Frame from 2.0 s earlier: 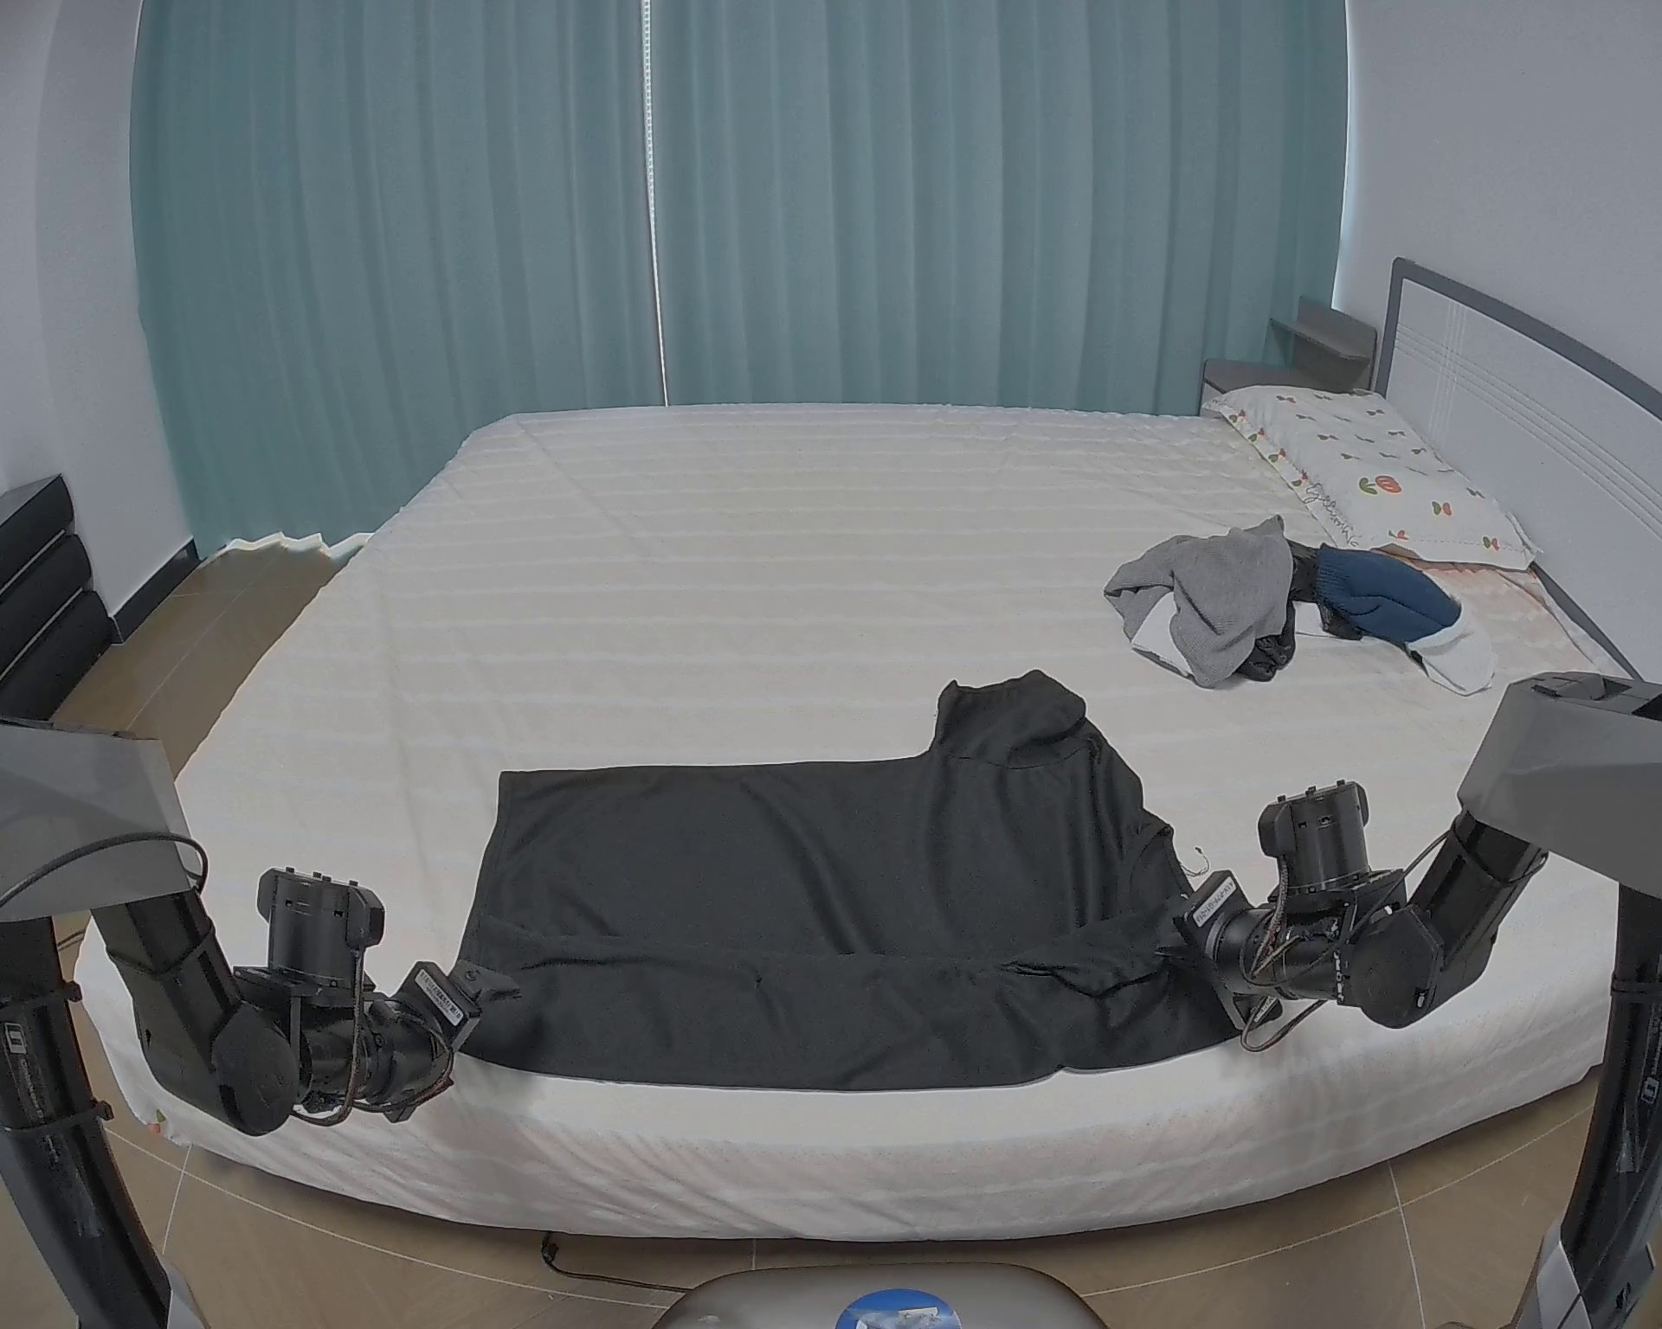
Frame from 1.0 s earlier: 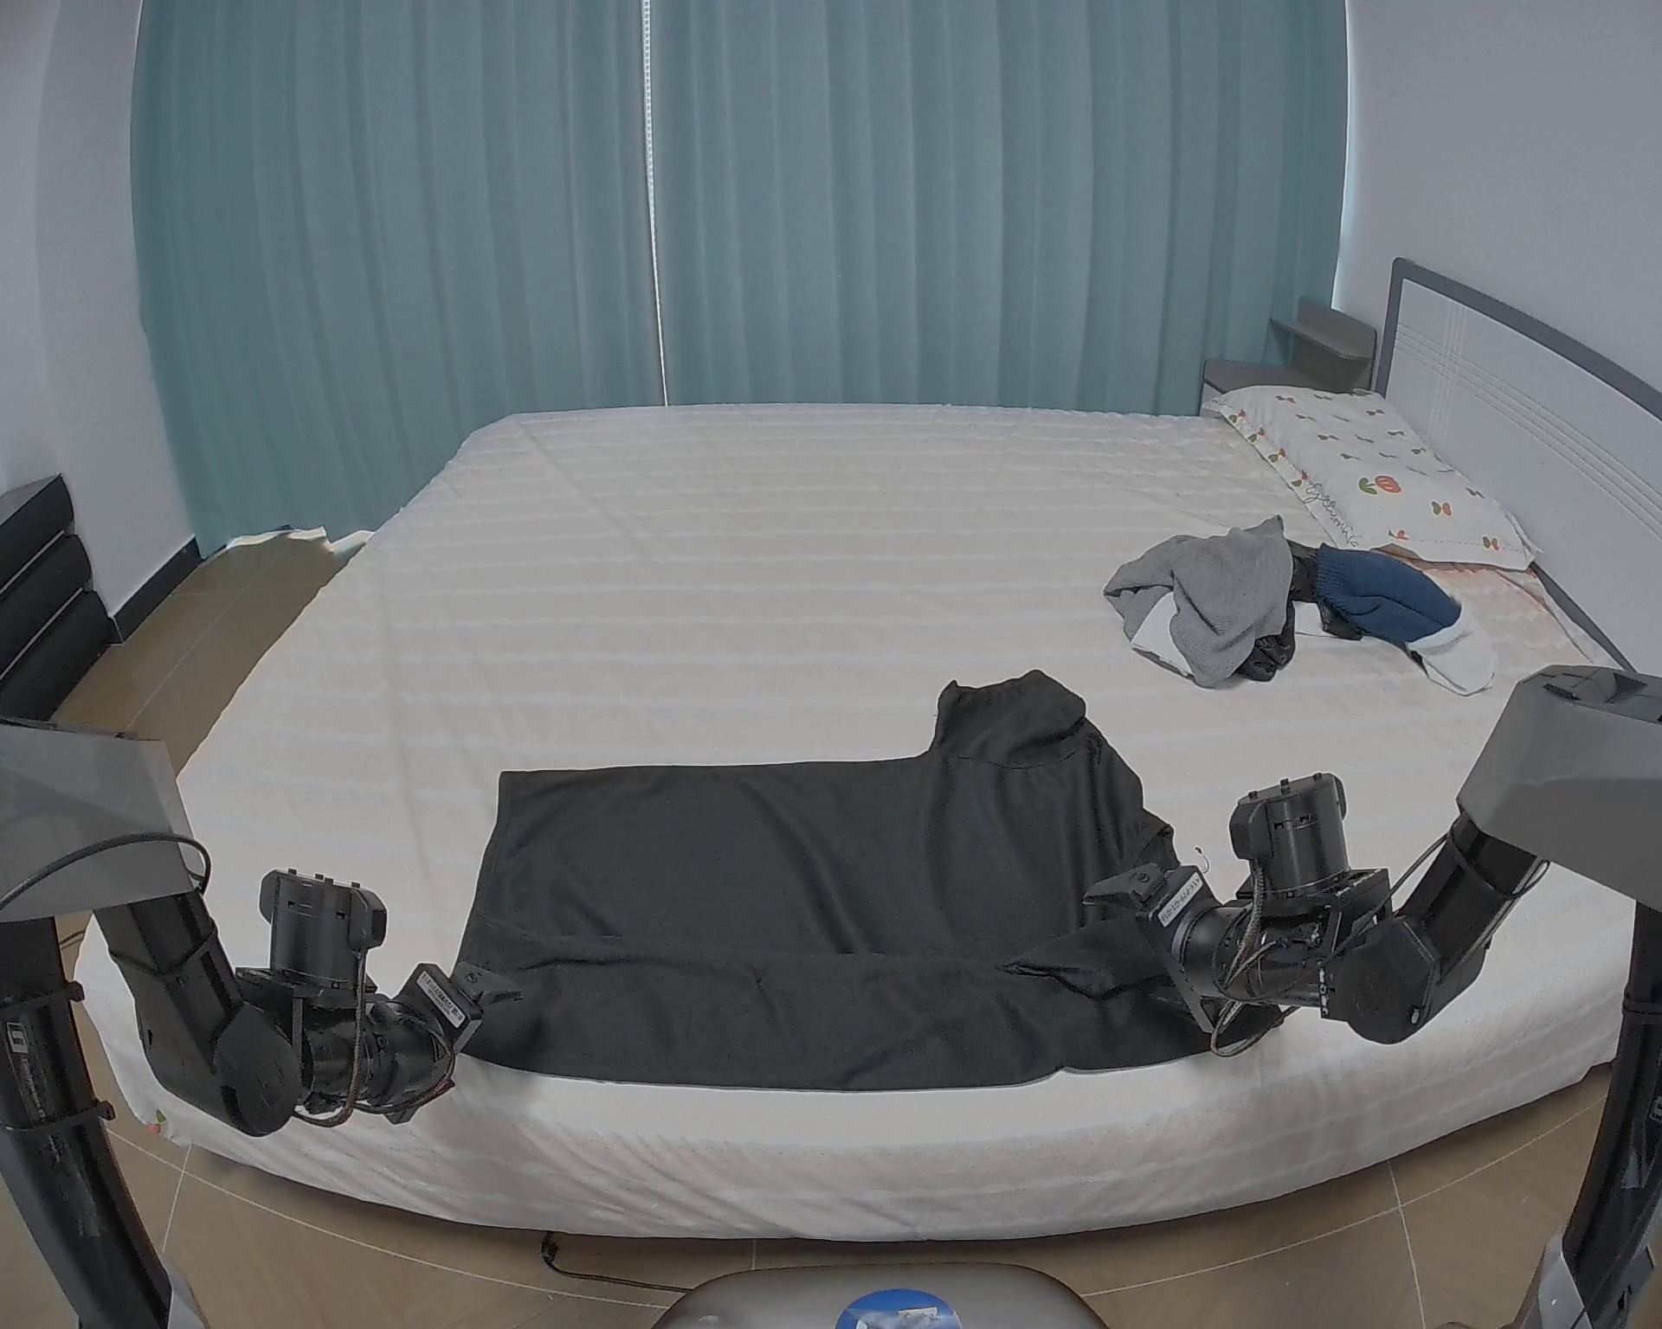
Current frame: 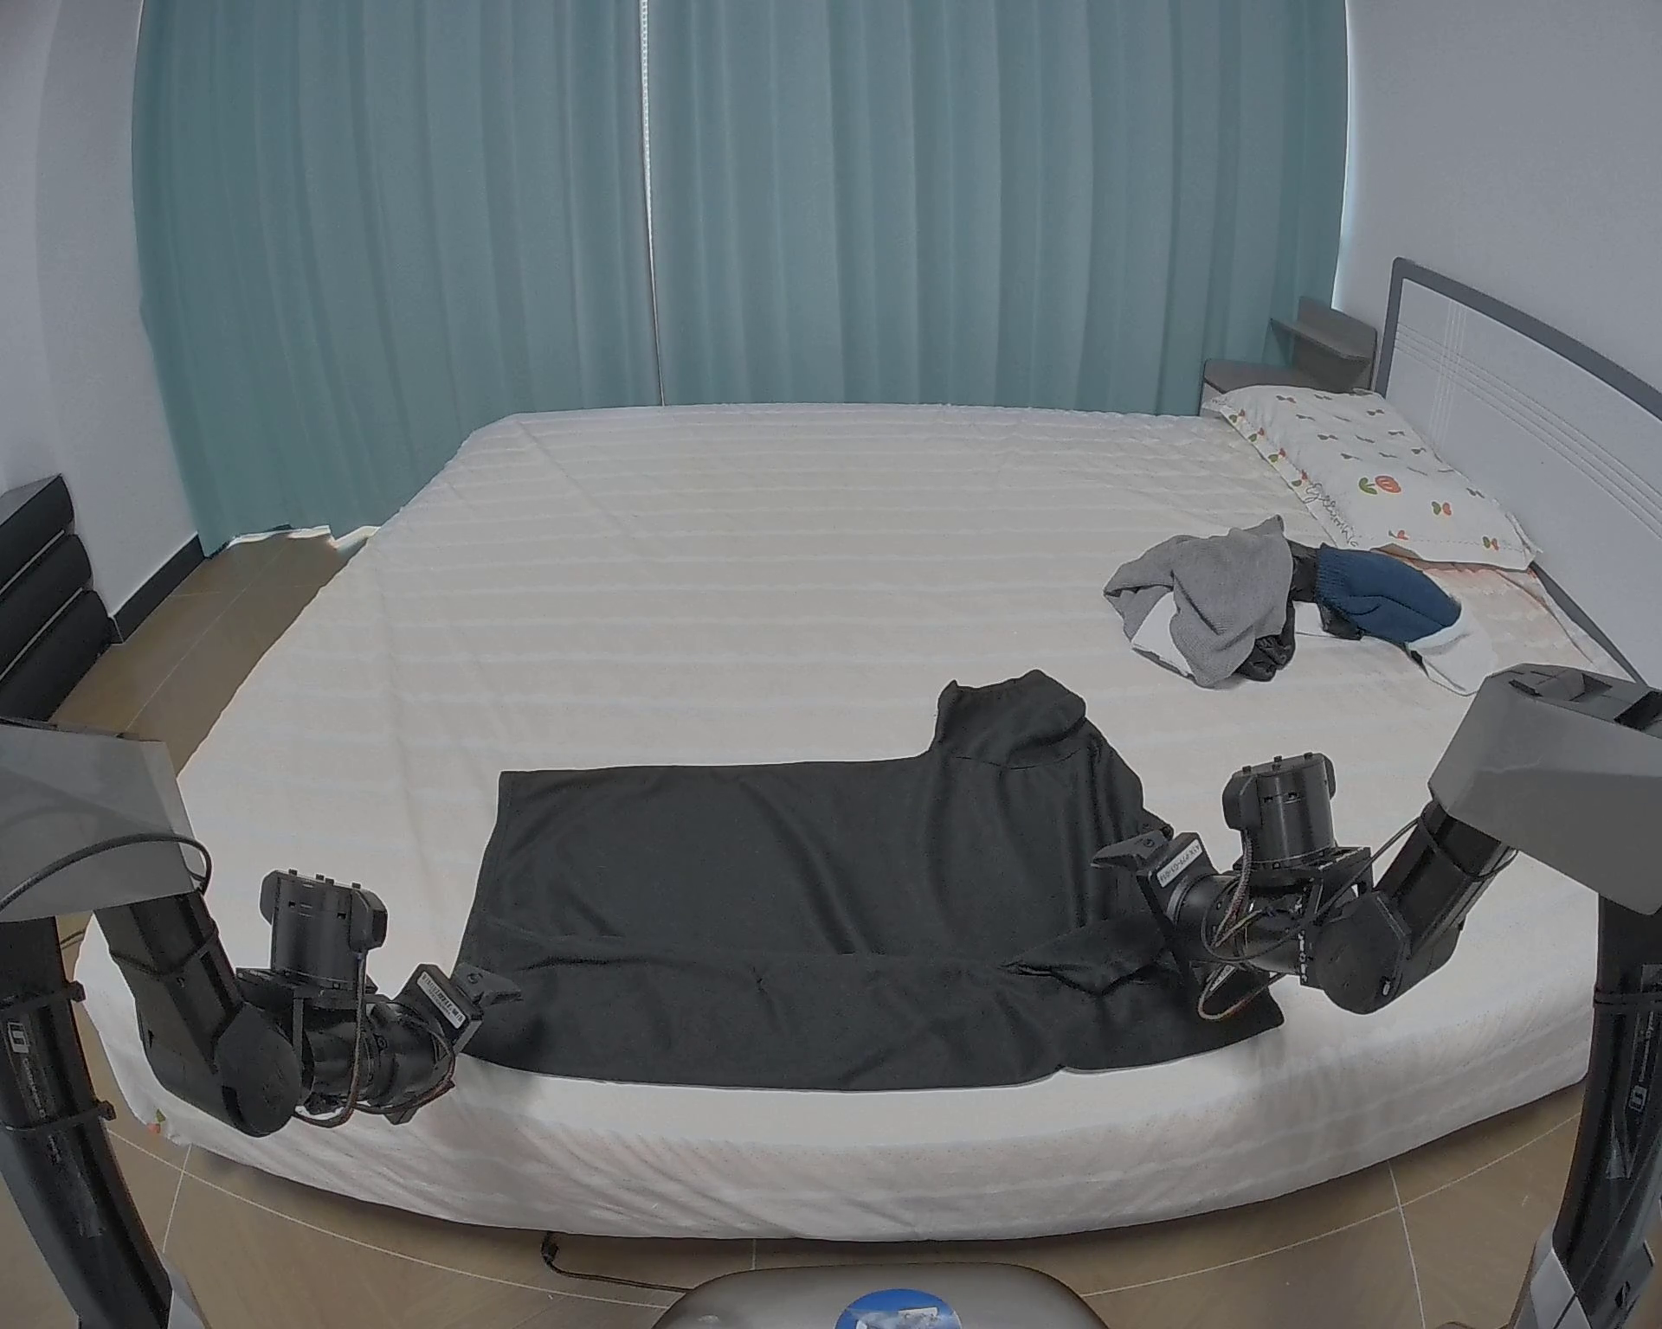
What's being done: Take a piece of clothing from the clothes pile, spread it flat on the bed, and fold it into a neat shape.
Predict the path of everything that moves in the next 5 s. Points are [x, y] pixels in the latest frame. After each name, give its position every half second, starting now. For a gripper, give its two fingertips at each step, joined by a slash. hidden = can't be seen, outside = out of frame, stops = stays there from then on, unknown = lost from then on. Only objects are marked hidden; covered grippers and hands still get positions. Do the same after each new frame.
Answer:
robot's left gripper: [450, 1080]/[515, 995] [450, 1080]/[515, 995] [450, 1080]/[514, 994] [450, 1080]/[514, 994] [450, 1080]/[514, 995] [450, 1080]/[515, 995] [450, 1080]/[515, 995] [450, 1080]/[515, 995] [449, 1081]/[515, 997] [434, 1035]/[504, 958] [421, 1036]/[489, 957]
robot's right gripper: [1107, 856]/[1147, 939] [1137, 906]/[1139, 911] [1155, 948]/[1157, 953] [1140, 973]/[1212, 1056] [1183, 938]/[1257, 1014] [1163, 938]/[1236, 1006] [1200, 997]/[1204, 1000] [1235, 995]/[1239, 998] [1205, 954]/[1266, 1013] [1204, 860]/[1255, 951] [1218, 852]/[1257, 954]

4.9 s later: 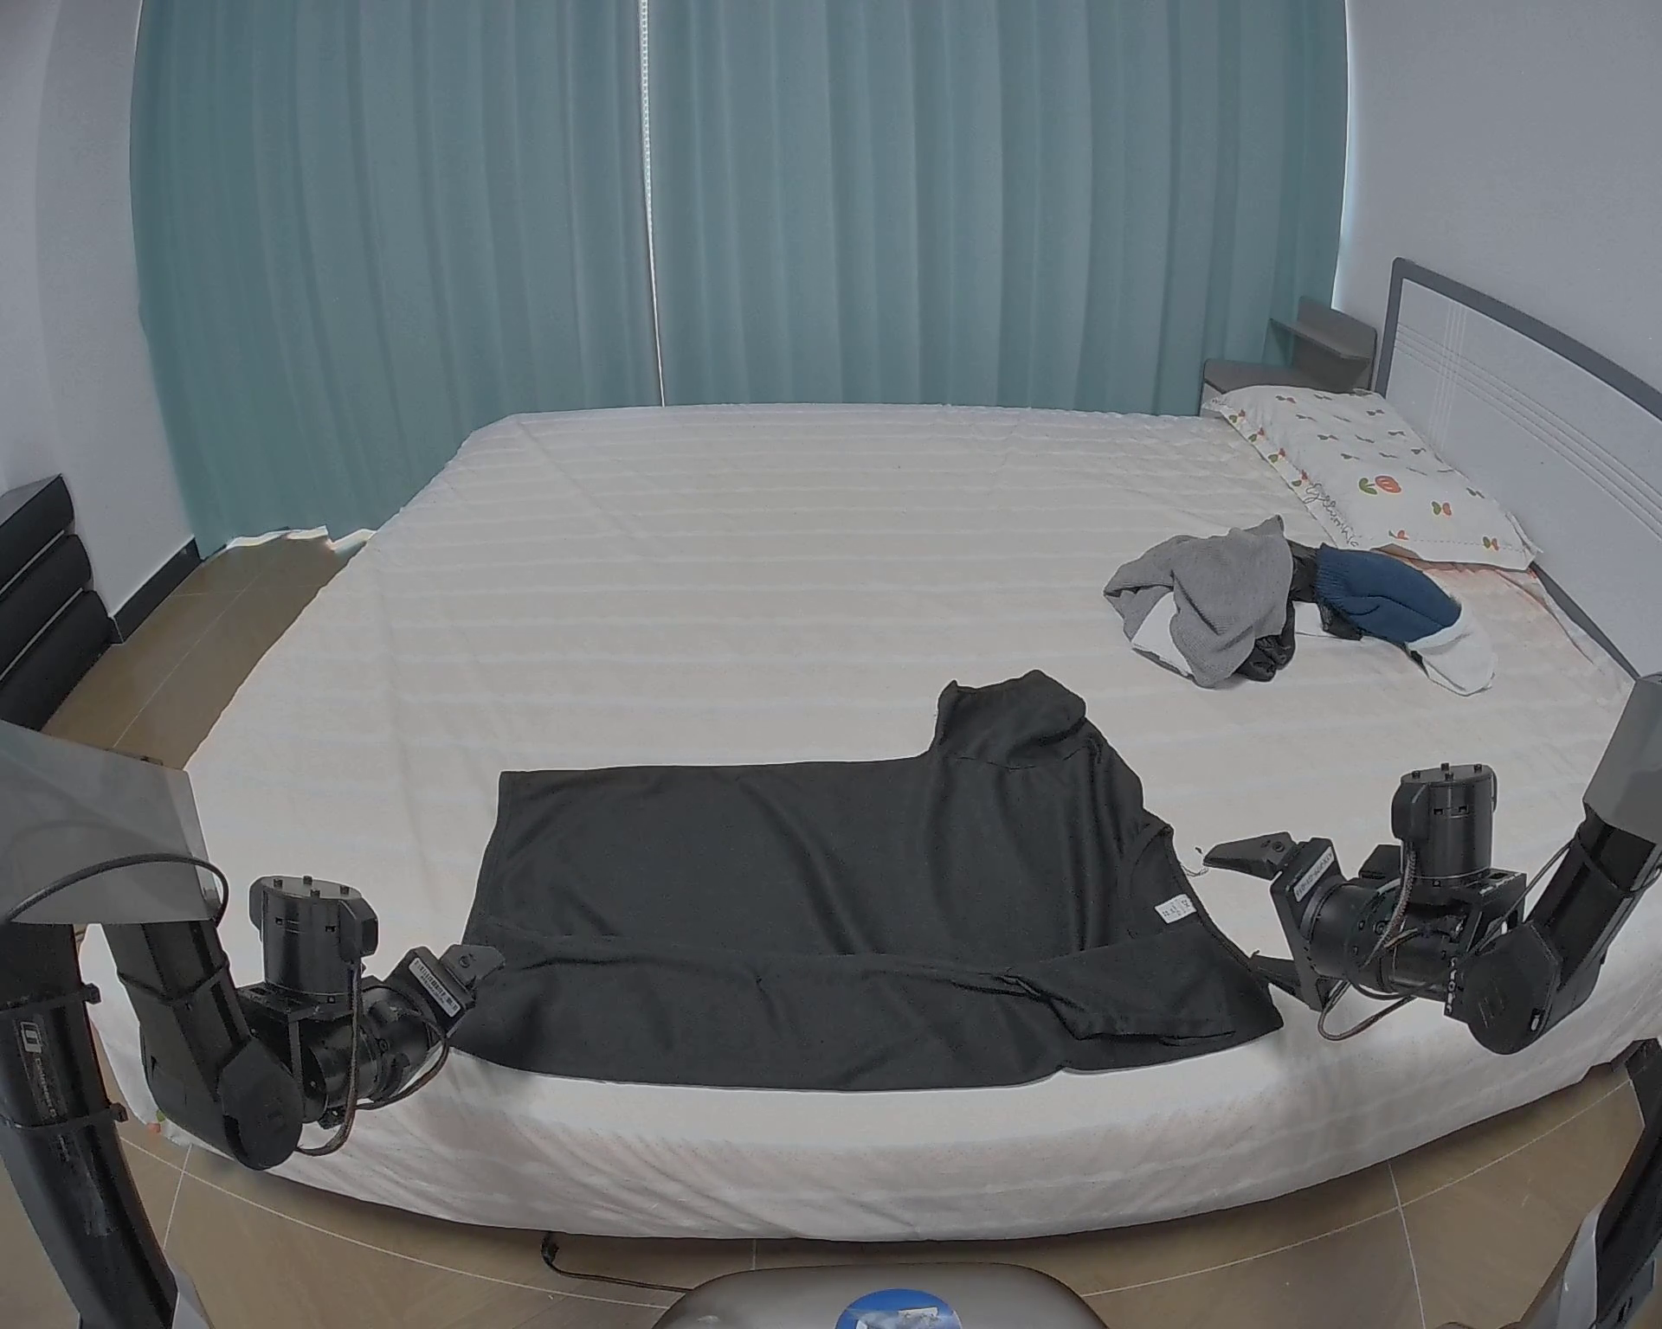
black T-shirt: [870, 909] [884, 917] [901, 927] [893, 964] [868, 980] [854, 986] stops
robot's left gripper: [424, 1037]/[494, 960] [419, 1033]/[485, 951] [424, 1036]/[491, 956] [427, 1037]/[497, 958] [442, 1022]/[518, 945] [428, 1015]/[508, 968] [437, 1009]/[507, 937] [443, 969]/[515, 916] [441, 966]/[512, 955] [454, 1004]/[526, 1001] [462, 1013]/[524, 1009]
robot's right gripper: [1216, 849]/[1255, 951] [1224, 860]/[1263, 961] [1223, 859]/[1262, 960] [1223, 859]/[1263, 960] [1222, 859]/[1262, 960] [1220, 862]/[1261, 962] [1217, 871]/[1258, 971] [1214, 876]/[1255, 975] stops

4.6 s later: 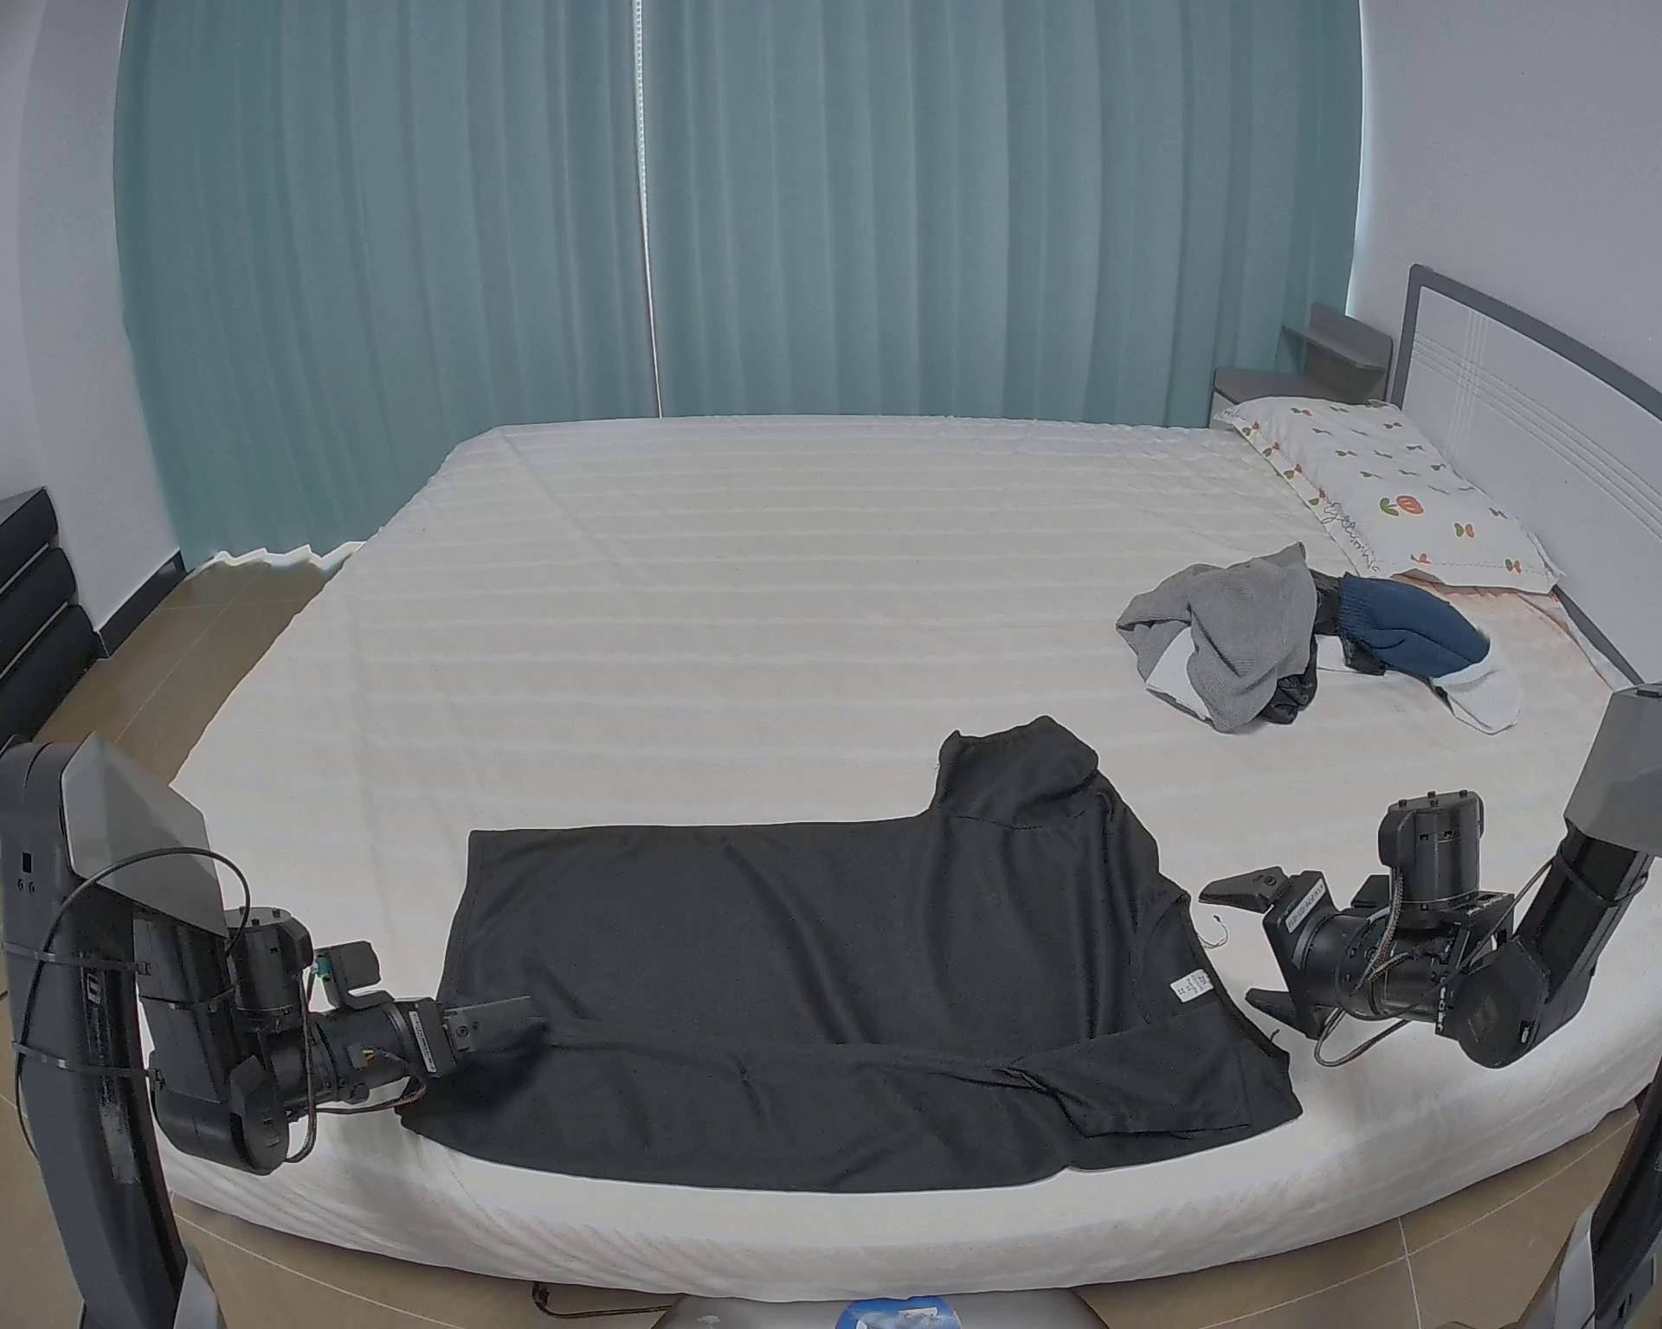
robot's left gripper: [456, 1008]/[527, 1005] [473, 1015]/[511, 1013] [466, 1014]/[471, 1013] [460, 1008]/[465, 1007] [461, 1006]/[466, 1005] [461, 1006]/[467, 1005] [461, 1009]/[466, 1008] [452, 1012]/[457, 1012] [440, 1028]/[445, 1028] [424, 1030]/[429, 1029] [414, 1012]/[420, 1012]
robot's right gripper: [1210, 884]/[1252, 982] [1210, 884]/[1252, 982] [1208, 902]/[1261, 988] [1190, 945]/[1253, 996] [1158, 952]/[1221, 987] [1179, 990]/[1191, 996] [1196, 987]/[1199, 989] [1225, 982]/[1228, 984] [1269, 978]/[1272, 980] [1289, 978]/[1292, 980] [1300, 980]/[1303, 982]

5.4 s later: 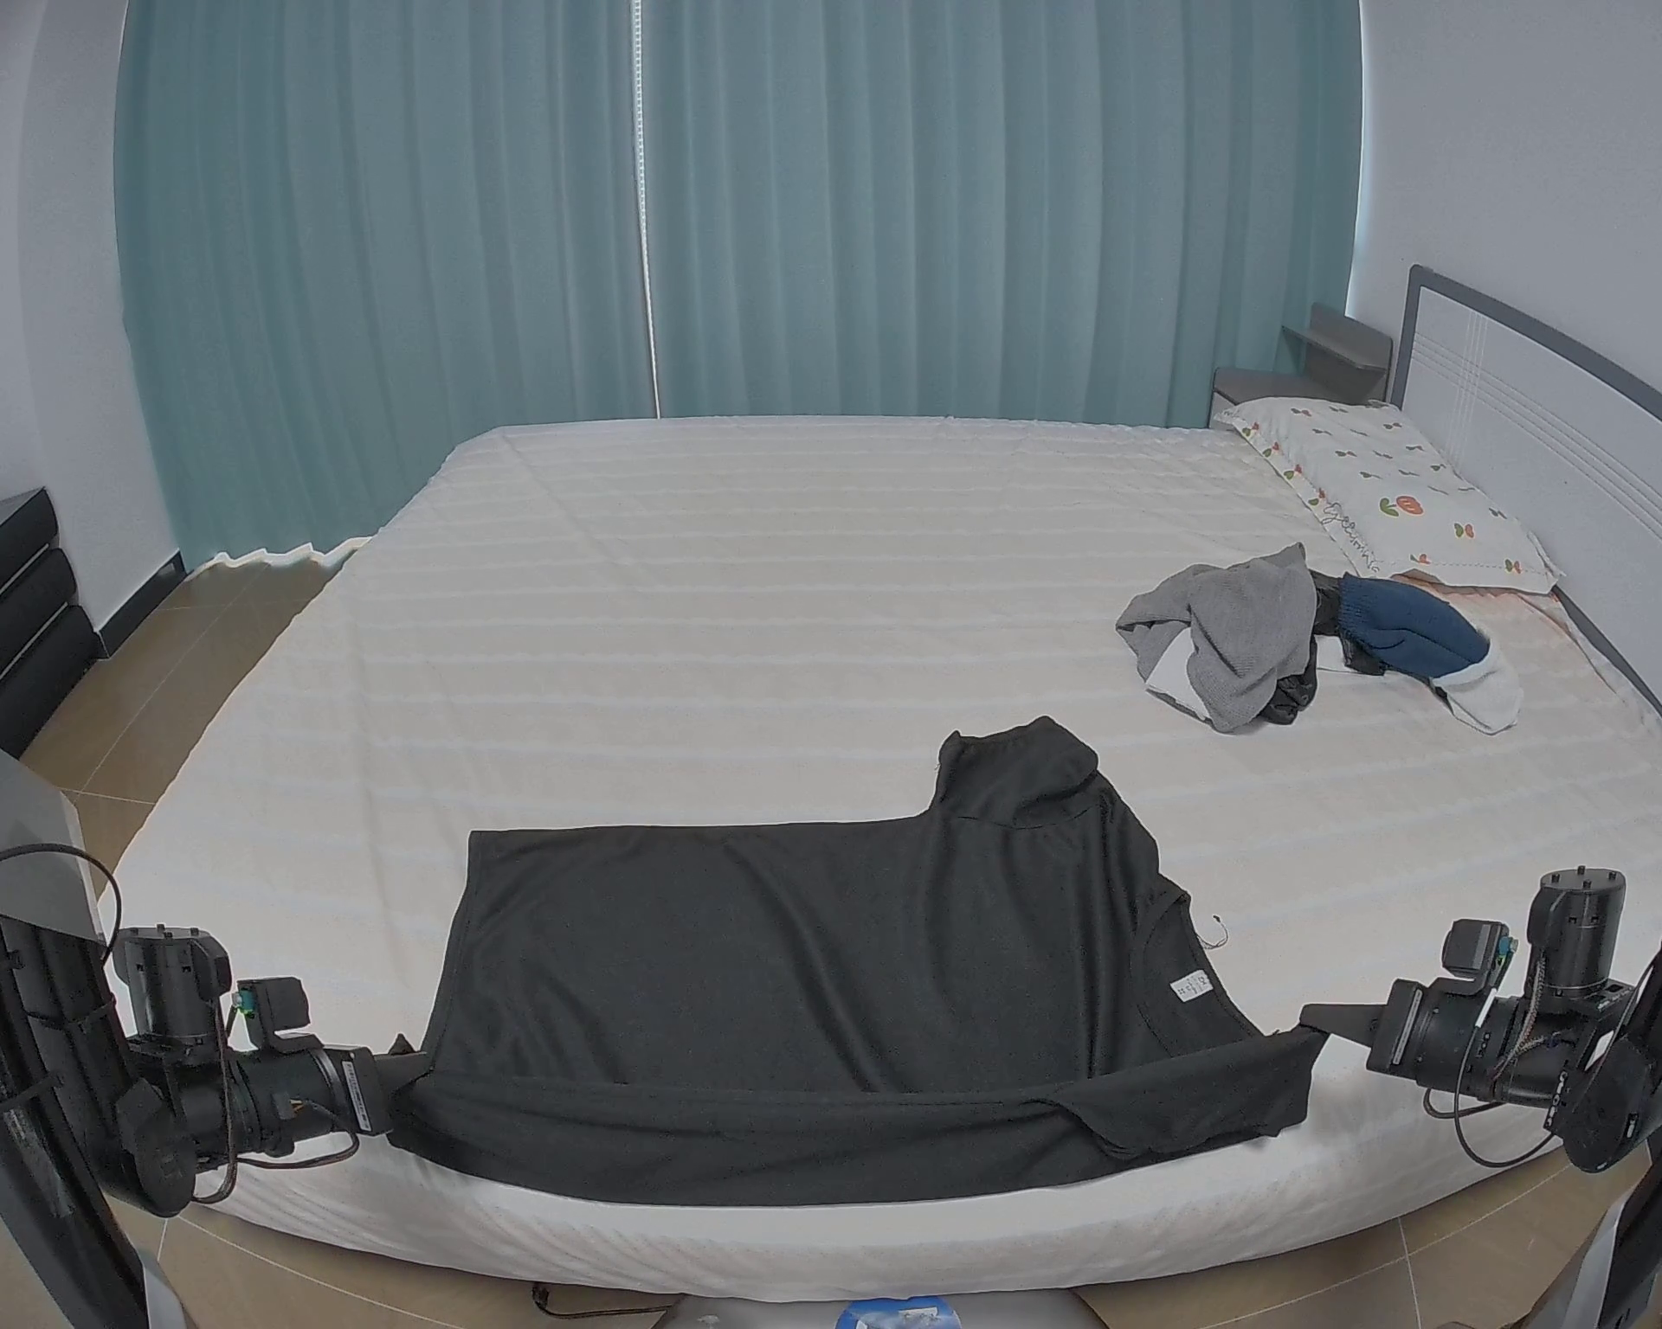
robot's left gripper: [418, 1064]/[424, 1064] [406, 1086]/[412, 1087] [399, 1106]/[405, 1107] [420, 1051]/[426, 1050] [430, 1031]/[436, 1031] [432, 1031]/[437, 1030] [446, 1031]/[451, 1030] [435, 1036]/[477, 1027] [409, 1039]/[494, 1017] [406, 1029]/[484, 1001] [402, 1049]/[482, 1021]
robot's right gripper: [1312, 1003]/[1315, 1005] [1322, 1056]/[1325, 1057] [1320, 1073]/[1324, 1072] [1304, 1005]/[1308, 1005] [1269, 979]/[1273, 979] [1264, 973]/[1268, 974] [1245, 976]/[1249, 977] [1230, 977]/[1241, 980] [1206, 938]/[1277, 968] [1201, 917]/[1255, 987] [1189, 910]/[1227, 1005]

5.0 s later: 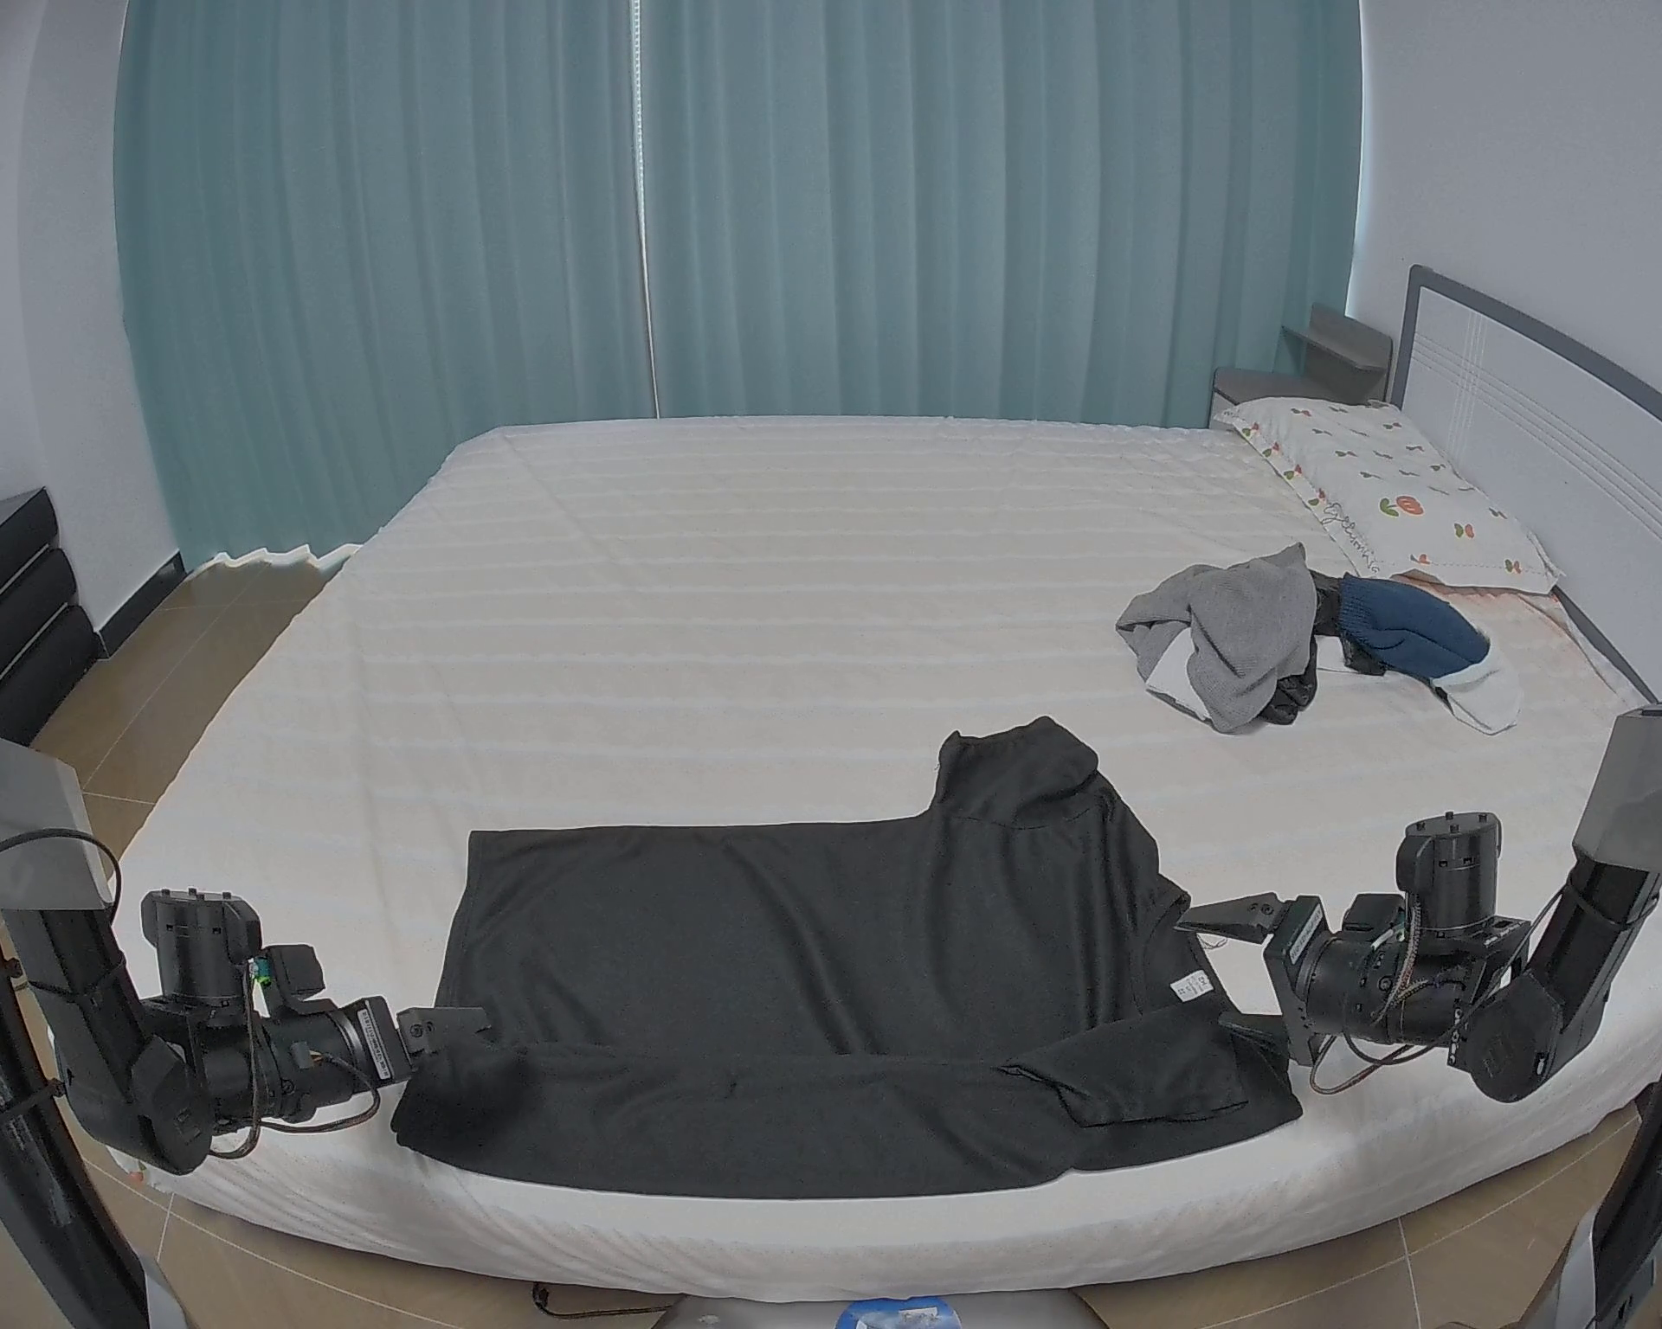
black T-shirt: [852, 992] [859, 994] [886, 1002] [886, 1002] [878, 1002] [867, 1005] [865, 1021] [864, 1035] stops
robot's left gripper: [402, 1049]/[482, 1021] [391, 1052]/[468, 1020] [398, 1057]/[475, 1025] [415, 1058]/[491, 1020] [417, 1057]/[492, 1017] [422, 1059]/[498, 1021] [424, 1032]/[496, 987] [417, 1004]/[489, 956] [434, 923]/[505, 872] [447, 871]/[520, 829] [483, 874]/[523, 852]

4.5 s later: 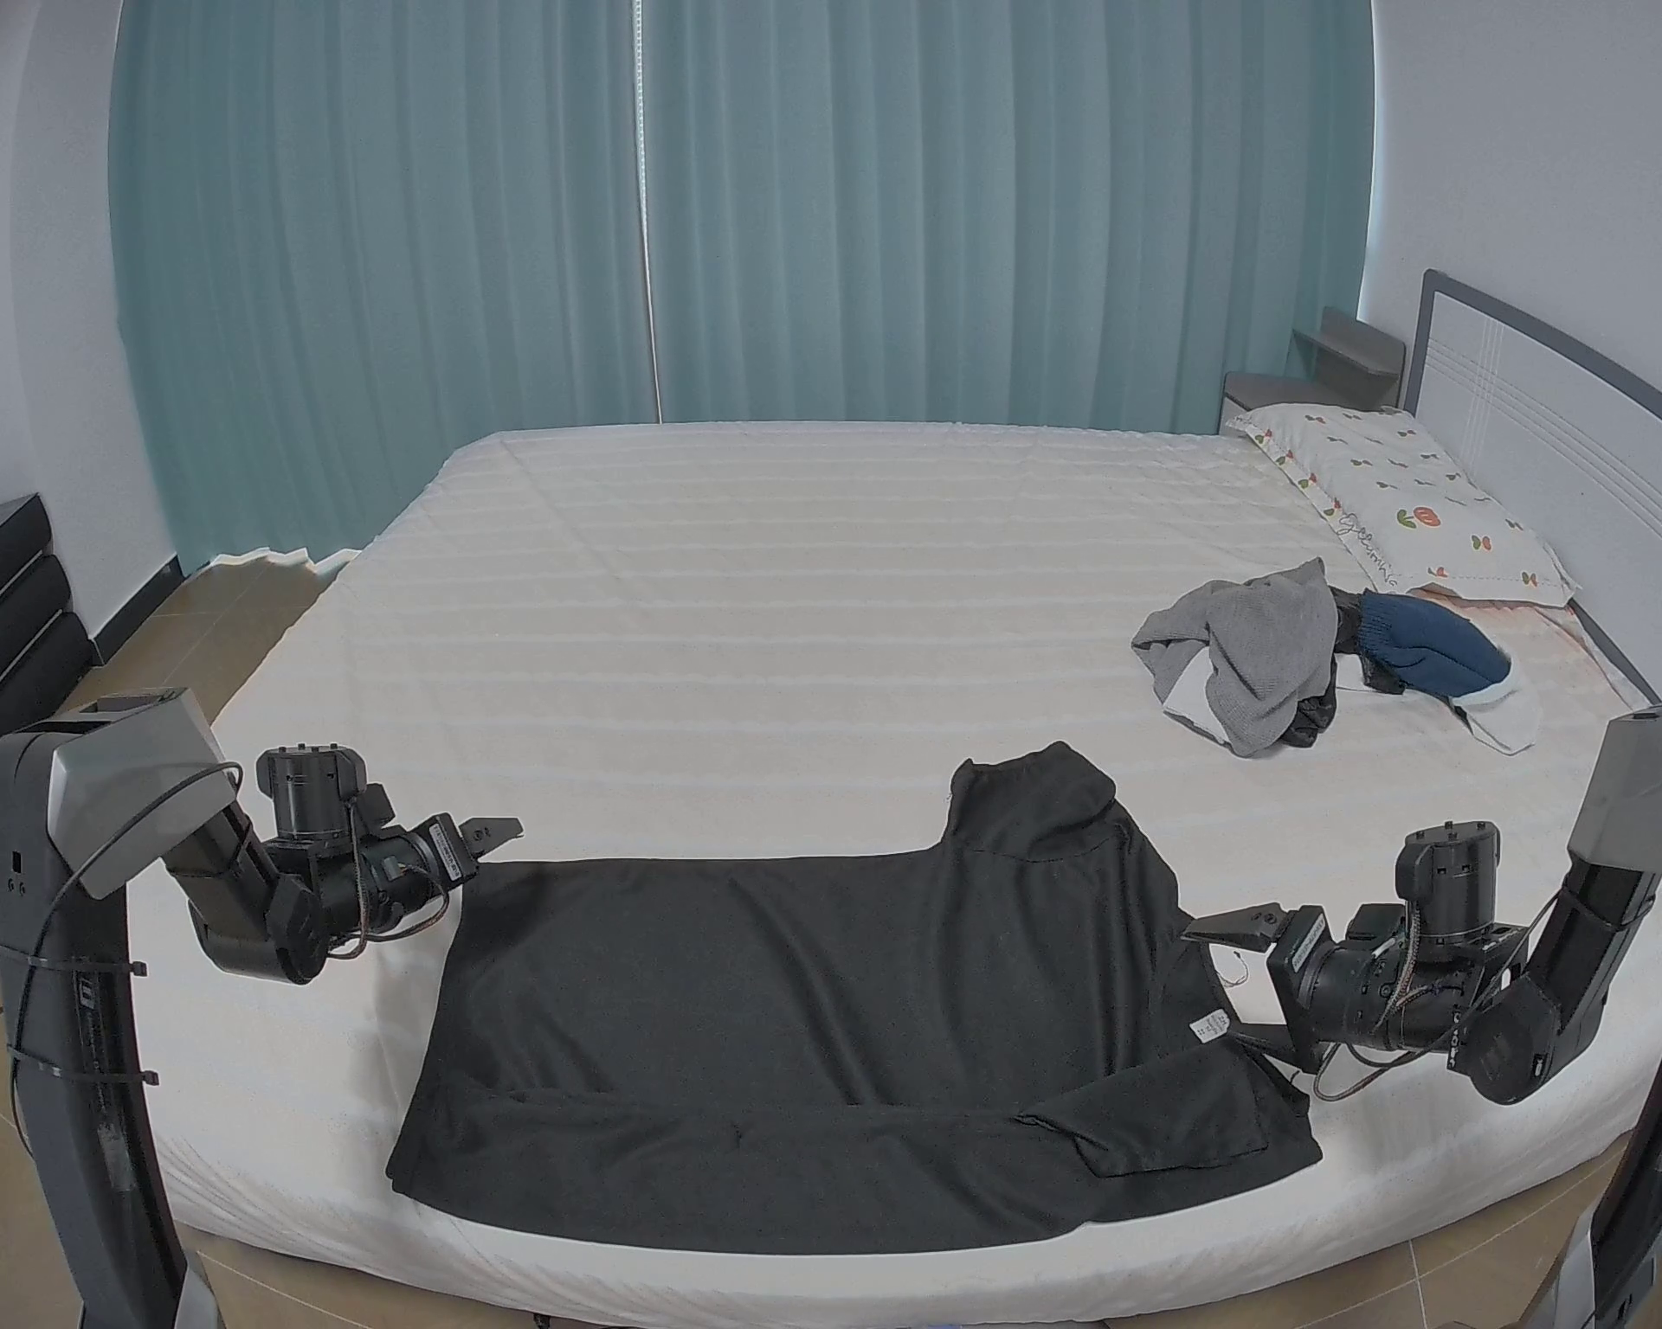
robot's left gripper: [447, 871]/[520, 829] [483, 874]/[523, 852] [482, 852]/[486, 850] [468, 829]/[472, 826] [462, 822]/[466, 818] [462, 823]/[467, 820] [461, 824]/[465, 820] [445, 819]/[450, 816] [432, 806]/[436, 802] [428, 804]/[433, 801] [417, 834]/[422, 832]
robot's right gripper: [1194, 921]/[1233, 1015] [1194, 918]/[1233, 1012] [1172, 851]/[1222, 935] [1130, 782]/[1196, 838] [1097, 769]/[1163, 815] [1106, 792]/[1143, 818] [1134, 801]/[1138, 803] [1179, 771]/[1182, 774] [1199, 740]/[1202, 743] [1222, 752]/[1225, 755] [1222, 769]/[1225, 772]

